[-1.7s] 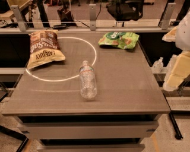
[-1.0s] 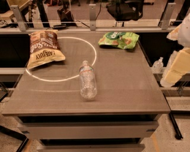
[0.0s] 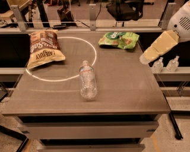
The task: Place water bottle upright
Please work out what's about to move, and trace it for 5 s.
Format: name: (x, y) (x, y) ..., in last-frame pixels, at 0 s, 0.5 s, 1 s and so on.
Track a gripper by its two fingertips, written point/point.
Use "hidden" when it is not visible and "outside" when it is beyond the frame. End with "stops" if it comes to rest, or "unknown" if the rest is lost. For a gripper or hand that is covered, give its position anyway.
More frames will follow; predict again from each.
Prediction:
robot gripper with yellow fingers: (143, 61)/(172, 39) (133, 58)/(165, 44) (126, 57)/(161, 45) (122, 57)/(159, 47) (118, 60)/(159, 53) (112, 71)/(152, 62) (103, 79)/(143, 67) (92, 85)/(133, 69) (83, 84)/(125, 67) (76, 84)/(118, 65) (70, 83)/(113, 66)

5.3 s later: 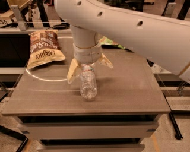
clear plastic water bottle: (88, 80) (88, 80) (88, 80) (88, 80) (90, 80) (91, 75) (92, 61) (101, 48) (106, 45) (110, 37) (115, 28)
robot gripper with yellow fingers: (69, 83)/(112, 67) (68, 85)/(111, 70) (67, 89)/(109, 72) (74, 89)/(103, 75) (80, 88)/(99, 78) (84, 83)/(100, 72) (84, 68)/(100, 58) (92, 55)/(103, 46) (98, 51)/(106, 42) (102, 45)/(108, 36) (107, 39)/(109, 31)

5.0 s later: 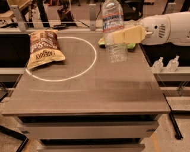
clear plastic water bottle: (115, 28) (112, 35) (111, 43) (111, 49) (111, 59) (110, 61) (105, 68) (105, 74) (104, 76) (103, 75) (102, 77)
robot gripper with yellow fingers: (107, 39)/(109, 31) (105, 45)/(108, 36) (106, 55)/(108, 44) (105, 62)/(107, 50) (105, 72)/(107, 58) (103, 74)/(106, 60) (98, 80)/(102, 66) (96, 85)/(103, 71) (94, 86)/(102, 72) (94, 86)/(101, 71) (93, 88)/(100, 73)

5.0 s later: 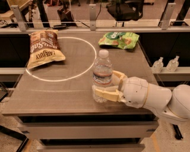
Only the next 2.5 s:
clear plastic water bottle: (102, 77) (102, 79) (102, 80) (100, 81) (102, 85) (103, 88)
robot gripper with yellow fingers: (93, 88)/(100, 73) (93, 90)/(100, 75) (93, 91)/(100, 76) (91, 95)/(100, 74) (92, 104)/(105, 68) (93, 111)/(109, 64)

